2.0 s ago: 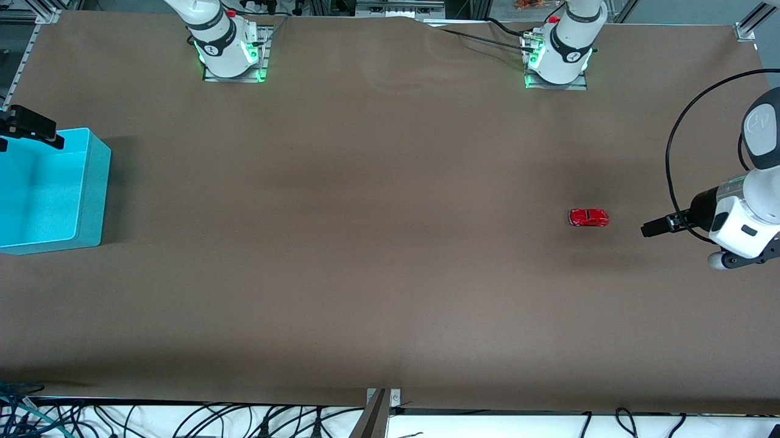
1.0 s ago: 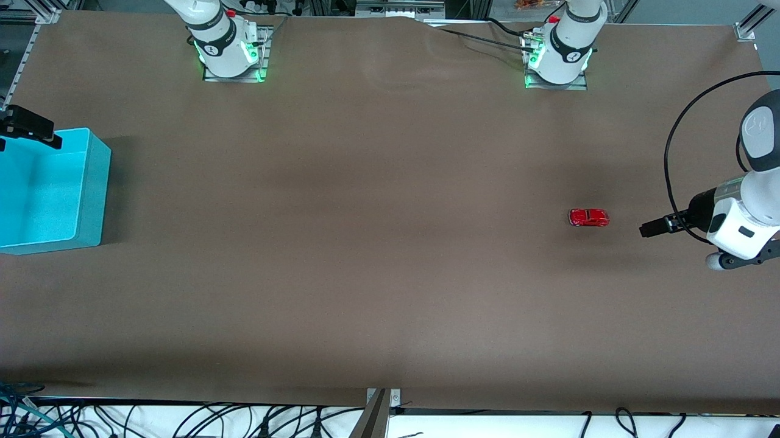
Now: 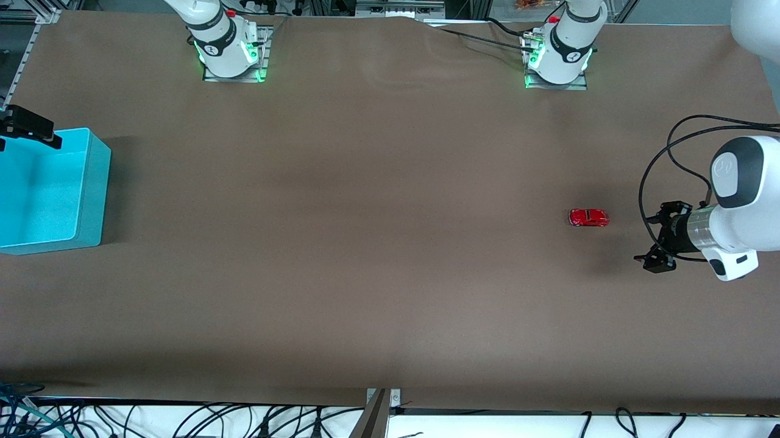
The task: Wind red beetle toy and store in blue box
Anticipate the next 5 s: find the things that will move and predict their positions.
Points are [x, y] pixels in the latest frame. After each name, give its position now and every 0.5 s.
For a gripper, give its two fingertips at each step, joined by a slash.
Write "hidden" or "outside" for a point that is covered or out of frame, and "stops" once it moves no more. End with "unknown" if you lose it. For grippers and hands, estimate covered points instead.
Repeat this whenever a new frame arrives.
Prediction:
red beetle toy car: [589, 218] [589, 218] [589, 218] [589, 218] [589, 218] [589, 218] [590, 221] [590, 224] [573, 229] [556, 231] [559, 236]
right gripper: [645, 221]/[634, 258] [626, 221]/[622, 259] [609, 219]/[609, 256] [594, 212]/[594, 248] [587, 205]/[589, 240] [586, 206]/[589, 239] [586, 210]/[588, 233] [586, 214]/[587, 233] [569, 219]/[571, 238] [552, 221]/[553, 241] [555, 226]/[556, 246]

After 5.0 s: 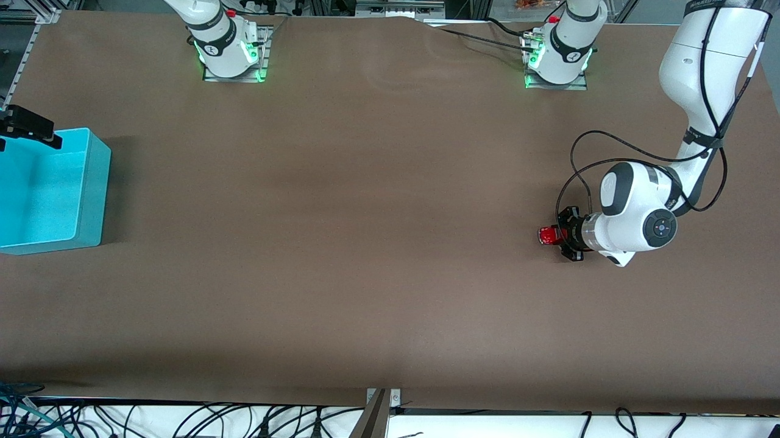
red beetle toy car: [559, 236] [565, 236] [588, 237] [602, 237] [610, 237] [612, 237] [612, 237] [588, 236] [480, 227] [319, 217] [188, 211]
right gripper: [555, 226]/[556, 246] [562, 226]/[562, 246] [583, 227]/[584, 247] [597, 227]/[598, 247] [606, 227]/[608, 247] [608, 227]/[609, 247] [608, 227]/[609, 247] [606, 223]/[607, 251] [607, 223]/[608, 255] [614, 228]/[614, 261] [619, 229]/[614, 262]

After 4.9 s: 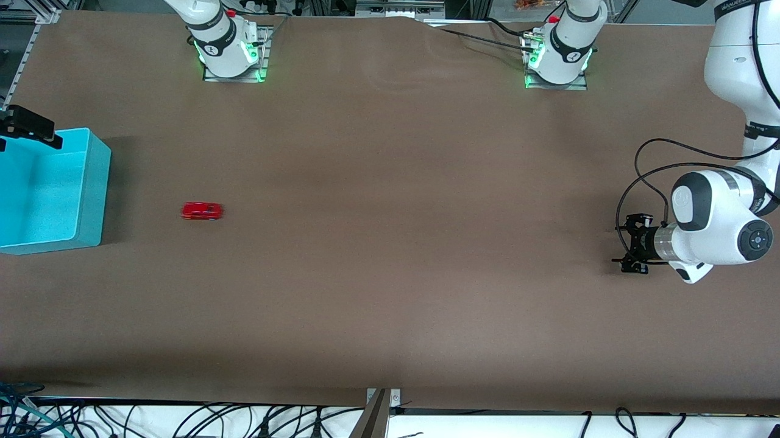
red beetle toy car: [202, 212] [129, 208] stops
left gripper: [61, 144]/[4, 147] [62, 144]/[4, 147] [62, 144]/[4, 147] [62, 144]/[4, 147] [62, 144]/[5, 148] [65, 150]/[9, 150] [68, 153]/[13, 151] [71, 158]/[16, 155] [75, 177]/[31, 171] [90, 191]/[54, 185] [103, 188]/[72, 181]
right gripper: [615, 227]/[612, 260] [633, 234]/[620, 268] [650, 247]/[633, 269] [669, 260]/[664, 265] [680, 260]/[681, 268] [687, 256]/[690, 265] [690, 245]/[688, 258] [686, 239]/[682, 254] stops

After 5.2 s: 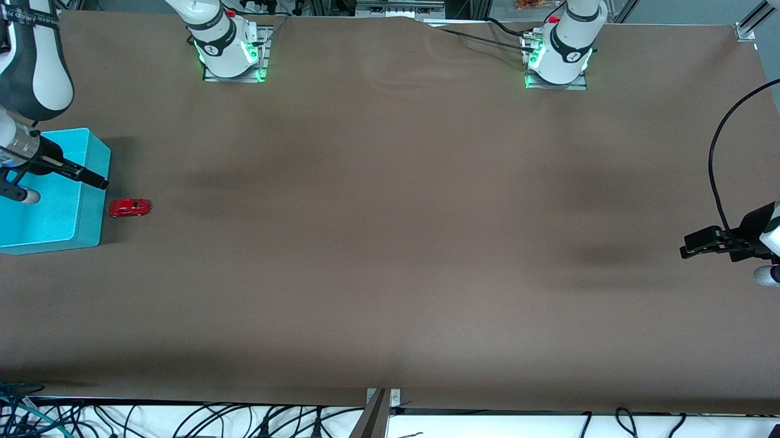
left gripper: [107, 185]/[78, 178] [117, 183]/[90, 174] [119, 183]/[97, 179] [123, 191]/[106, 191] [129, 201]/[115, 205] [132, 204]/[119, 211] [127, 204]/[120, 217] [130, 201]/[127, 223] [129, 201]/[130, 220] [127, 199]/[129, 219] [123, 195]/[127, 214]

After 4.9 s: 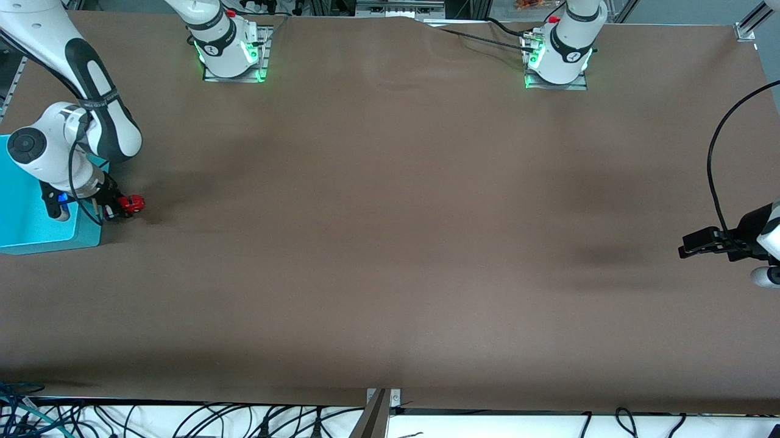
red beetle toy car: [126, 206] [118, 193] [112, 178] [97, 166] [69, 155] [40, 147] [29, 150] [35, 158] [49, 166] [57, 170] [61, 173]
left gripper: [124, 197]/[128, 217] [118, 185]/[126, 202] [109, 172]/[123, 186] [94, 163]/[110, 172] [65, 153]/[85, 157] [33, 144]/[57, 147] [20, 146]/[45, 148] [26, 154]/[50, 155] [40, 161]/[63, 163] [48, 165]/[70, 166] [51, 168]/[76, 169]

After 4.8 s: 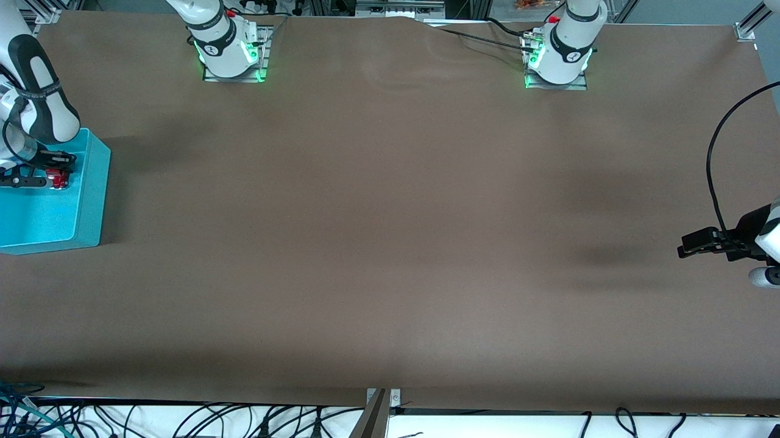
left gripper: [51, 167]/[73, 168] [51, 169]/[79, 170] [48, 167]/[78, 169] [45, 164]/[77, 167] [39, 155]/[76, 159] [24, 137]/[67, 139] [11, 127]/[56, 127] [5, 106]/[37, 108] [0, 90]/[21, 92] [34, 96]/[13, 99] [86, 108]/[36, 109]

